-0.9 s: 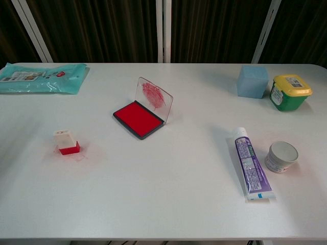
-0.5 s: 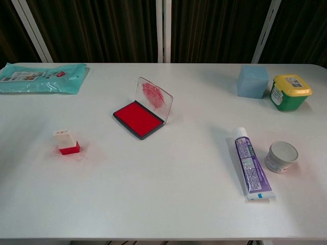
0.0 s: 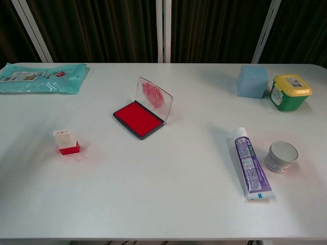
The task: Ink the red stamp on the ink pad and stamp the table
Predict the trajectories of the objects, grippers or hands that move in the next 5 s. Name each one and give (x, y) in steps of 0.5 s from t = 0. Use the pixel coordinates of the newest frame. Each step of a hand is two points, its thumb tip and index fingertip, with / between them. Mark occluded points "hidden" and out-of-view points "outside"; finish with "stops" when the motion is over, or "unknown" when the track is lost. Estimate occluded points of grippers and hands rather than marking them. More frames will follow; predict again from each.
red and white stamp: (67, 142) (67, 142) (67, 142) (67, 142) (67, 142) (67, 142) (66, 143) (62, 144) (67, 133) (89, 112) (127, 97)
black and silver robot hand: outside outside (43, 142)/(57, 107) (52, 151)/(61, 120) (60, 150)/(64, 127) (67, 150)/(66, 131) (69, 145)/(66, 132) (66, 146)/(62, 133) (72, 134)/(65, 121) (94, 113)/(85, 100) (132, 97)/(123, 85)

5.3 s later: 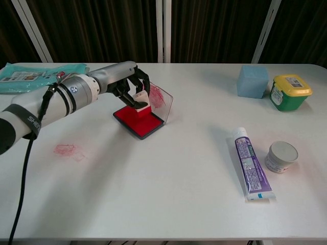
red and white stamp: (143, 104) (145, 111) (144, 109) (107, 114) (69, 126) (63, 139) (62, 142) (64, 140) (65, 143) (63, 147) (63, 149)
black and silver robot hand: (147, 104)/(138, 92) (149, 112)/(140, 102) (149, 109)/(140, 99) (113, 115)/(103, 103) (75, 126)/(65, 114) (69, 139)/(59, 126) (68, 142)/(61, 128) (68, 143)/(68, 130) (67, 140)/(66, 130) (63, 142)/(61, 133) (44, 127)/(43, 120)

